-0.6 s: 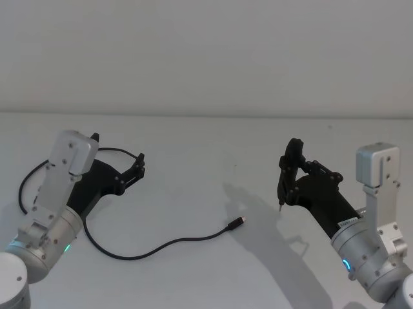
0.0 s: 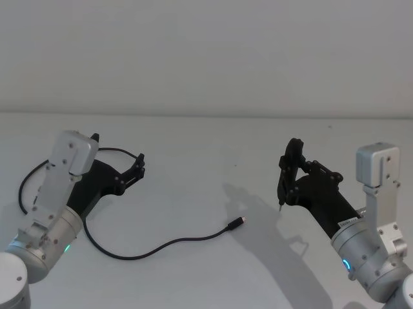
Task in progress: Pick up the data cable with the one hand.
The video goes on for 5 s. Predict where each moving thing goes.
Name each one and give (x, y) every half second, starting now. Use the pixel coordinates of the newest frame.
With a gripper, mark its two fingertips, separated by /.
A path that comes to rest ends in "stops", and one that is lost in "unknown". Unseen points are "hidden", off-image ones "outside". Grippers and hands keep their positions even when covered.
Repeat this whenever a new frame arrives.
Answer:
robot's left gripper: (97, 134)/(139, 155) (97, 134)/(139, 155) (97, 134)/(139, 155) (97, 134)/(139, 155) (111, 141)/(150, 165) (126, 157)/(159, 188) (139, 181)/(162, 217) (149, 194)/(168, 231) (159, 204)/(177, 241) (163, 209)/(181, 245) (166, 211)/(185, 246)

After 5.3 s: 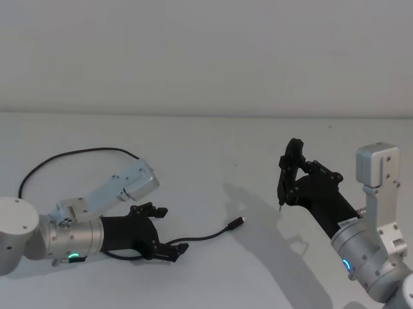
black data cable: (114, 200) (114, 200) (113, 199) (110, 196) (112, 188) (114, 181) (116, 177) stops
black screwdriver: (288, 171) (288, 171) (288, 171) (288, 171) (291, 156) (293, 138) (295, 110) (290, 101) (284, 101) stops
robot's left gripper: (167, 211)/(186, 245) (168, 211)/(186, 245) (172, 218)/(183, 238) (174, 225)/(177, 230) (175, 223)/(176, 225) (184, 197)/(186, 200) (190, 186)/(192, 188) (192, 183)/(194, 185) stops
robot's right gripper: (280, 168)/(292, 164) (280, 168)/(292, 164) (280, 168)/(292, 164) (280, 168)/(292, 164) (280, 166)/(292, 163) (284, 139)/(296, 135) (285, 109)/(298, 105) (282, 100)/(295, 96) (276, 98)/(289, 95) stops

